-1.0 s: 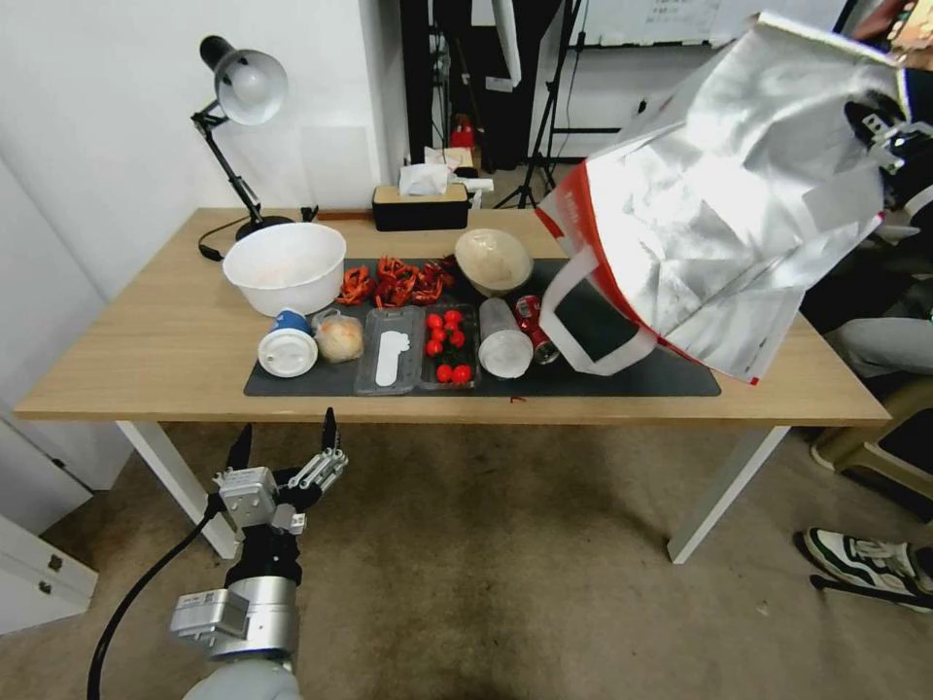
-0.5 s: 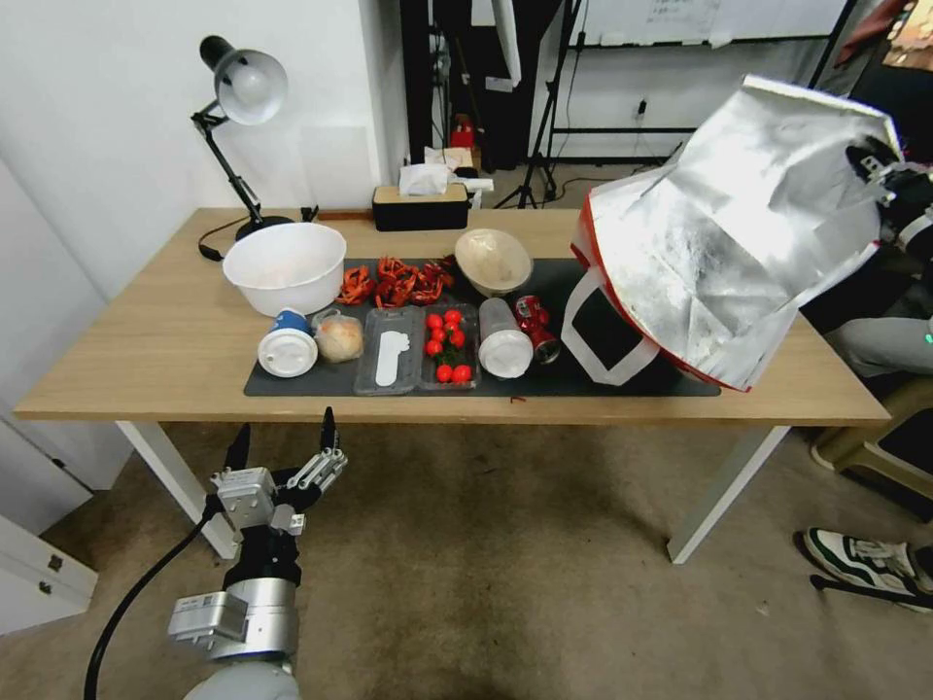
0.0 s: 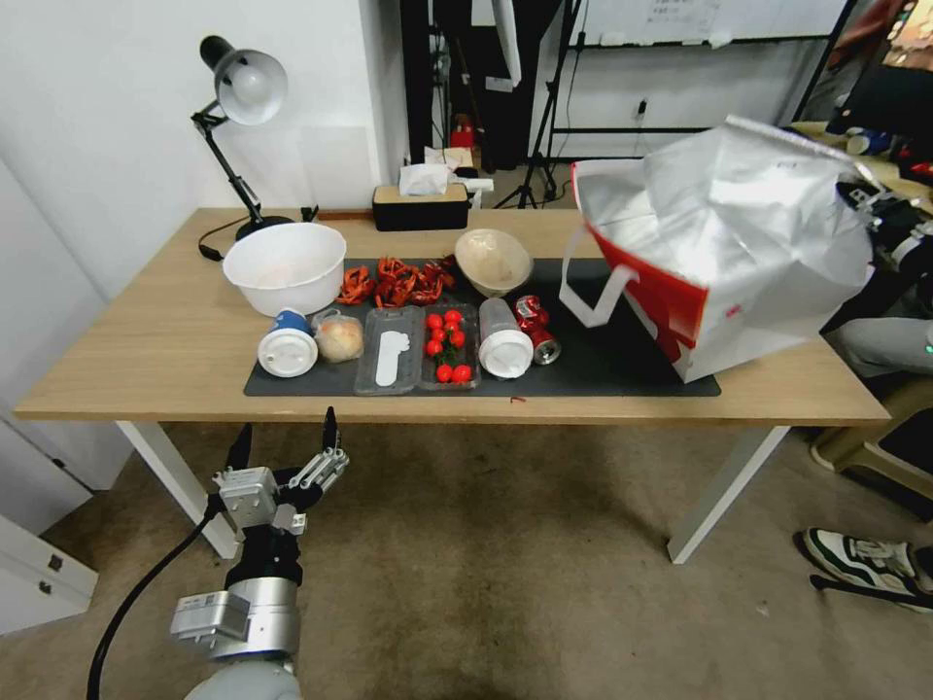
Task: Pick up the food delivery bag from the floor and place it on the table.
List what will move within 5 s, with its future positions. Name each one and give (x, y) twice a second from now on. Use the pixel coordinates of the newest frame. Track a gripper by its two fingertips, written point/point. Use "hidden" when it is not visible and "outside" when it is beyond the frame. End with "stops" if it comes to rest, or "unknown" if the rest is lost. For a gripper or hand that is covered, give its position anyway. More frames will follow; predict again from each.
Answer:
robot's left gripper: (253, 424)/(332, 408) (258, 425)/(336, 410) (257, 426)/(336, 410) (254, 425)/(333, 409) (255, 423)/(334, 408) (254, 422)/(333, 405) (250, 417)/(330, 401) (249, 412)/(330, 398) (260, 414)/(340, 402) (268, 423)/(347, 414) (278, 428)/(355, 421)
robot's right gripper: (845, 186)/(845, 185) (840, 204)/(840, 204) (847, 215)/(847, 215) (857, 228)/(844, 213) (879, 234)/(841, 196) (896, 194)/(835, 165) (840, 182)/(771, 176) (775, 259)/(701, 265) (776, 371)/(690, 372) (738, 419)/(658, 415) (725, 430)/(647, 426)

